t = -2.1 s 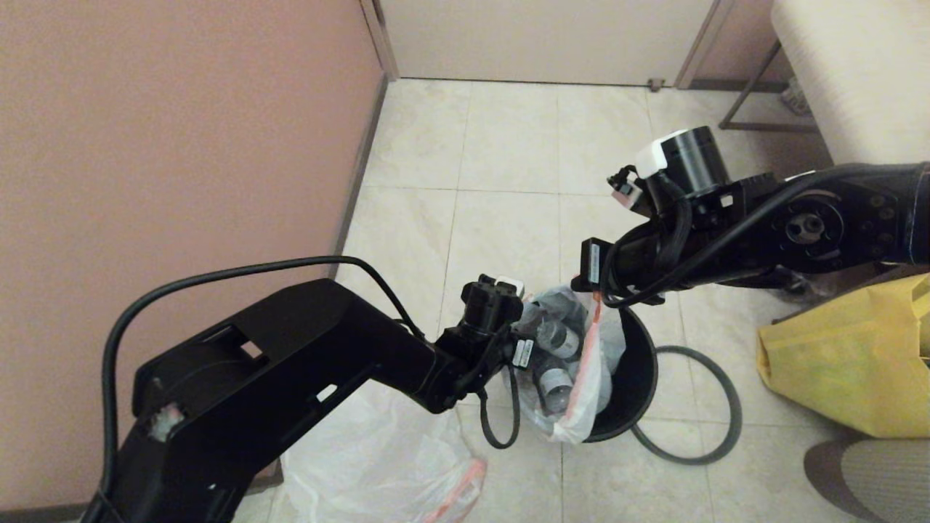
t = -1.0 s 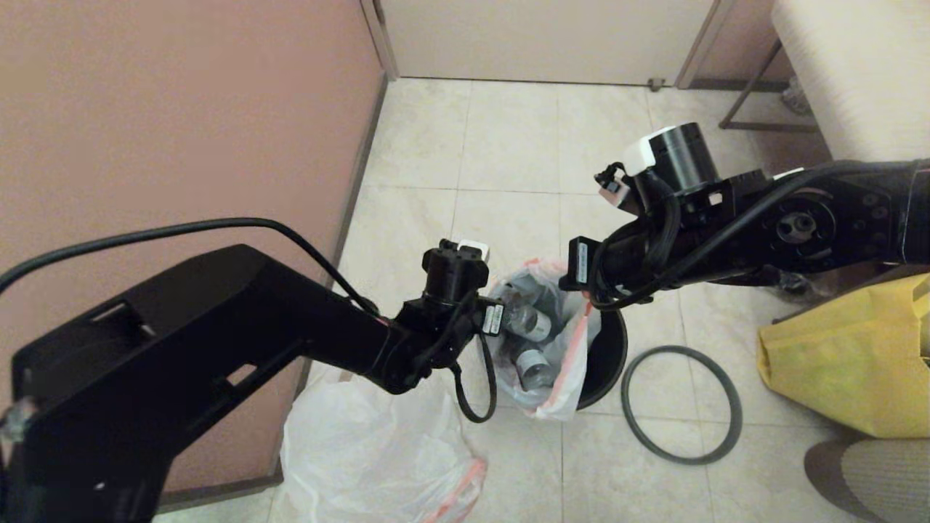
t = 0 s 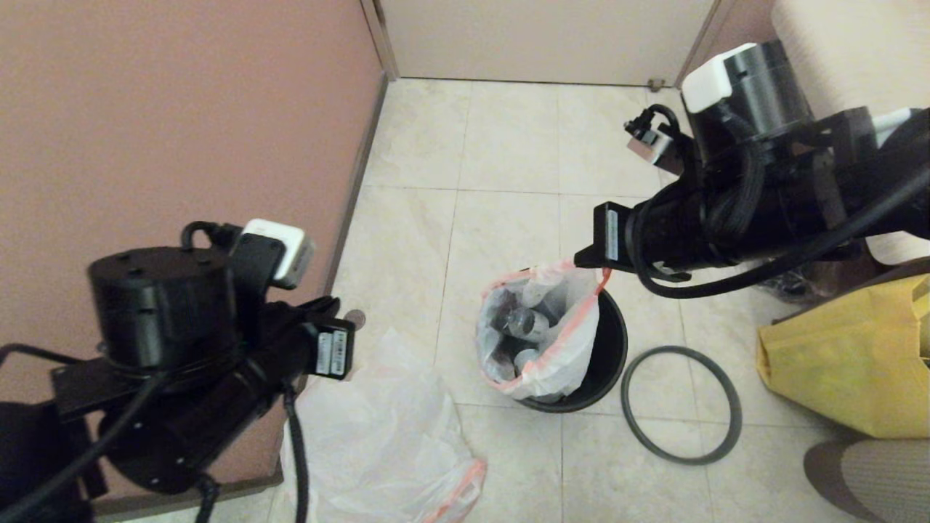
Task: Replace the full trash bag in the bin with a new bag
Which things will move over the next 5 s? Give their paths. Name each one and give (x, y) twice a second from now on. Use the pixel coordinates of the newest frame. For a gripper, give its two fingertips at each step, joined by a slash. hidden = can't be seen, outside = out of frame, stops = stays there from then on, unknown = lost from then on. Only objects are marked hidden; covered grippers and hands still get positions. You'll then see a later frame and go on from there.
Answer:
full white trash bag: (541, 333) (560, 298) (591, 251) (634, 208) (682, 165) (753, 158) (809, 168) (734, 198) (695, 207) (674, 220) (658, 230)
robot's left gripper: (333, 303)/(334, 303) (162, 308)/(164, 308) outside outside outside outside outside stops
robot's right gripper: (577, 256)/(579, 256) (642, 163)/(644, 164) (768, 25)/(770, 25) outside outside outside outside (887, 17)/(889, 17) (854, 67)/(856, 67) (795, 157)/(796, 157) (746, 218)/(766, 219)

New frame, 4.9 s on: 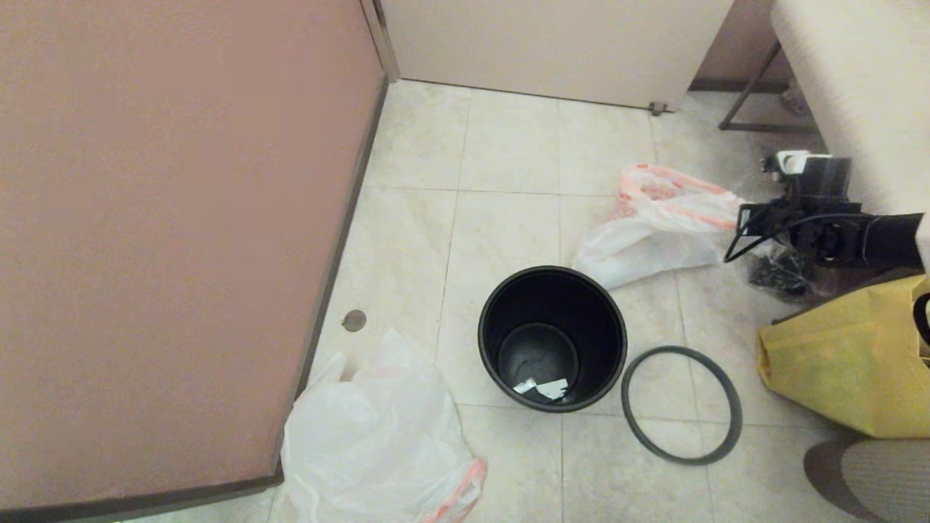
full white trash bag: (658, 230) (658, 232) (667, 240) (663, 252) stops
robot's right gripper: (757, 211)/(765, 211) (743, 227)/(785, 234) (760, 248)/(810, 269) (789, 273)/(790, 274) (817, 297)/(819, 298) (929, 332)/outside outside outside outside outside outside

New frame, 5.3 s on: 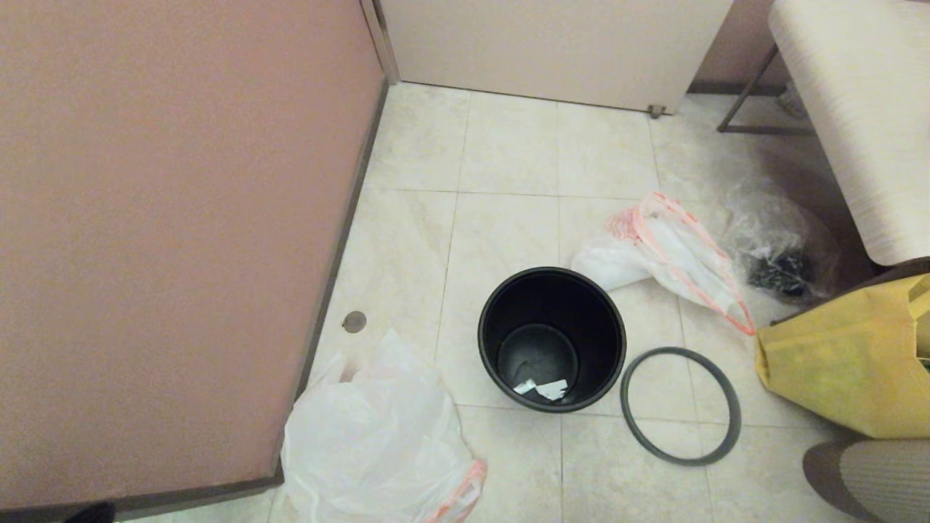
empty white trash bag: (378, 440) (378, 440) (378, 440) (378, 440) (378, 440) (379, 440) (383, 439) (386, 437) (388, 437) (393, 434) (400, 431)
robot's left gripper: (106, 509)/(108, 509) (140, 429)/(142, 430) (227, 404)/(229, 405) (287, 423)/(288, 423) (315, 409)/(331, 419) (312, 399)/(349, 417) (317, 379)/(362, 393) (333, 389)/(379, 401) (347, 395)/(378, 402) (363, 403)/(363, 403) (372, 398)/(373, 398)

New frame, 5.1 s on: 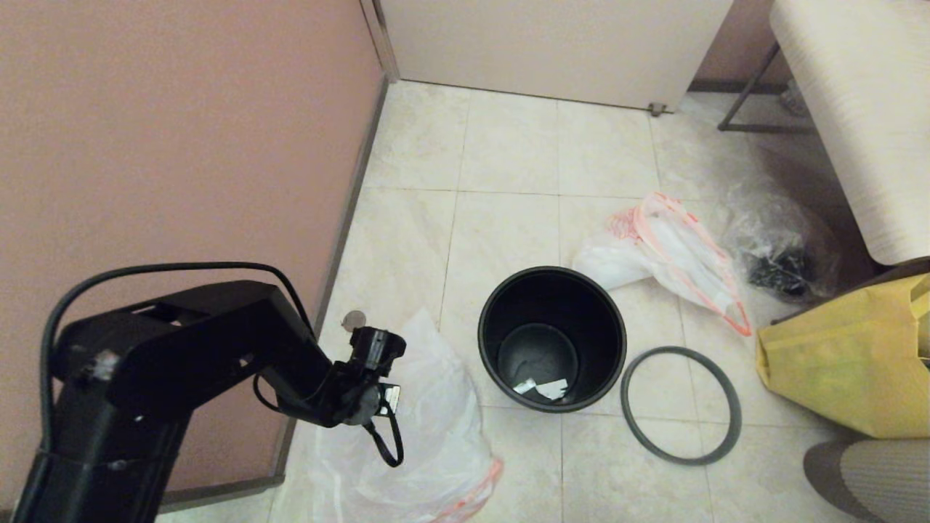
empty white trash bag: (401, 430) (396, 395) (409, 360) (424, 326) (478, 348) (502, 347) (509, 352) (510, 357) (504, 349) (508, 345) (512, 341)
robot's left gripper: (369, 395)/(370, 395) (356, 370)/(357, 370) (341, 333)/(342, 333) (425, 321)/(426, 322) (545, 323)/(546, 323) (569, 353)/(569, 354) (566, 348)/(567, 349) (561, 369)/(561, 370) (563, 356)/(564, 357) (573, 352)/(585, 364) (576, 338)/(610, 368)

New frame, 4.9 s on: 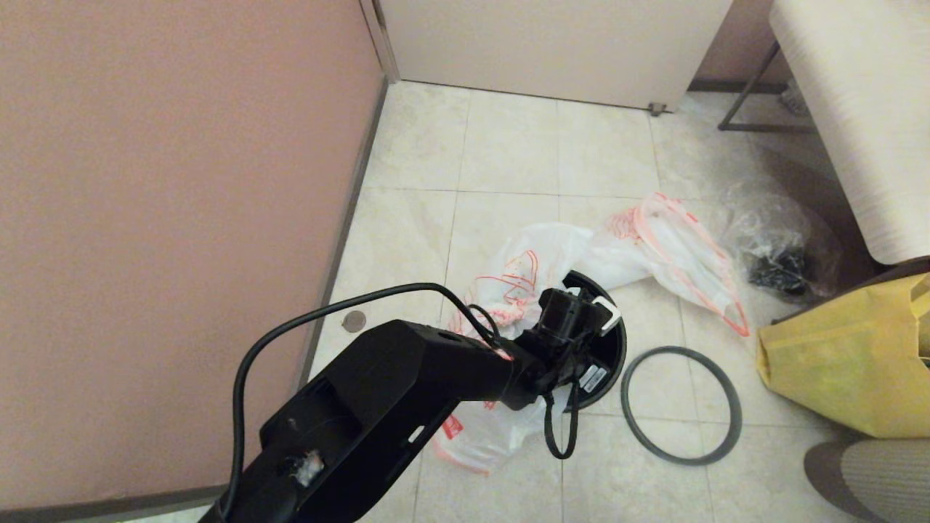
robot's left gripper: (575, 338)/(607, 367) (578, 334)/(622, 372) (569, 313)/(620, 346) (557, 311)/(598, 335) (558, 327)/(559, 327) (569, 341)/(570, 341) (545, 359)/(546, 359) (544, 369)/(545, 369) (544, 352)/(563, 368) (540, 338)/(579, 364) (532, 312)/(584, 343)

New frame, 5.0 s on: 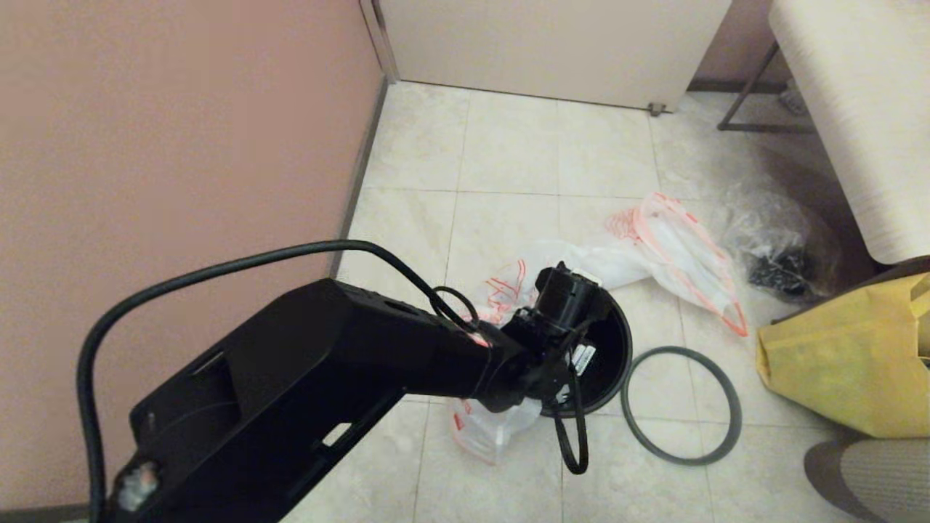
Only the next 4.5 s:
empty white trash bag: (507, 344) (506, 347) (504, 349) (503, 352) (504, 344) (506, 336) (507, 327) (507, 323) (513, 326) (519, 327)
robot's left gripper: (532, 312)/(584, 343) (516, 248)/(570, 282) (526, 248)/(576, 281) (534, 262)/(561, 278) (554, 297)/(555, 297) (564, 333)/(565, 334) (556, 358)/(557, 359) (552, 367)/(555, 369) (540, 346)/(567, 367) (539, 352)/(580, 382)

